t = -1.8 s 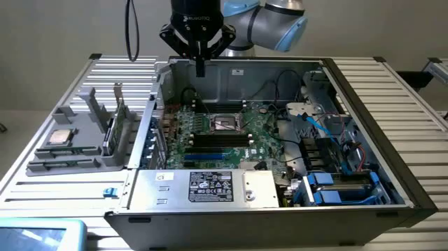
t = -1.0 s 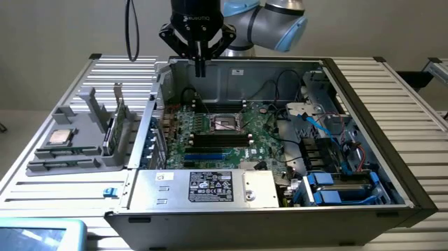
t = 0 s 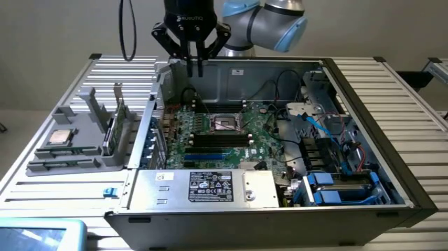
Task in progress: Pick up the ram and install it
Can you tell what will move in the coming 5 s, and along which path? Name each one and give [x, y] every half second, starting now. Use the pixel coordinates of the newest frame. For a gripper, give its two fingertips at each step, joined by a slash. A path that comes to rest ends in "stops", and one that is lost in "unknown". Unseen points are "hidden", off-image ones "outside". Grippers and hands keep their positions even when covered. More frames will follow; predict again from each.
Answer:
gripper: [198, 74]/[192, 74] [188, 74]/[178, 74] [177, 74]/[166, 74] [165, 74]/[155, 74] [153, 74]/[143, 74] [142, 75]/[131, 74] [130, 75]/[120, 75] [118, 75]/[108, 75] [107, 75]/[96, 75] [95, 76]/[85, 75] [83, 76]/[73, 76]

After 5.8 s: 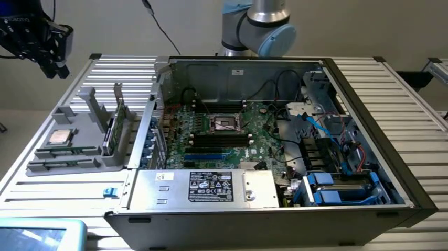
gripper: [65, 76]/[55, 76] [53, 77]/[43, 77] [41, 77]/[31, 77] [39, 77]/[28, 77] [38, 77]/[28, 77] stops

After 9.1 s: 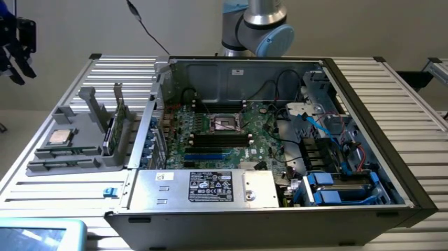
gripper: [29, 77]/[20, 83] [29, 79]/[20, 85] [29, 80]/[21, 86] [30, 82]/[21, 88] [31, 85]/[24, 91] [33, 90]/[25, 96] [32, 97]/[24, 104] [31, 105]/[24, 111] [30, 113]/[22, 120] [28, 123]/[21, 130] [34, 128]/[27, 135]

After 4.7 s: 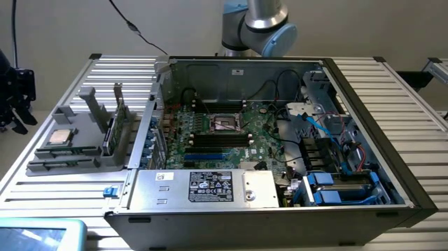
gripper: [30, 125]/[23, 133] [36, 129]/[29, 136] [39, 132]/[33, 140] [43, 135]/[37, 143] [48, 139]/[43, 146] [51, 142]/[47, 149] [54, 145]/[50, 152] [56, 147]/[52, 155] [58, 150]/[54, 157] stops

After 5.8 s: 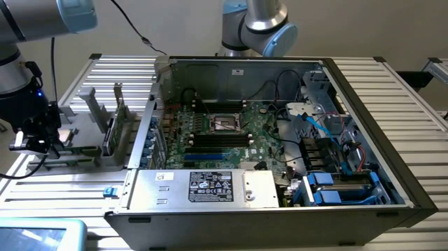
gripper: [59, 151]/[55, 158] [60, 153]/[56, 160] [59, 155]/[56, 162] [62, 157]/[58, 164] [63, 159]/[60, 166] stops

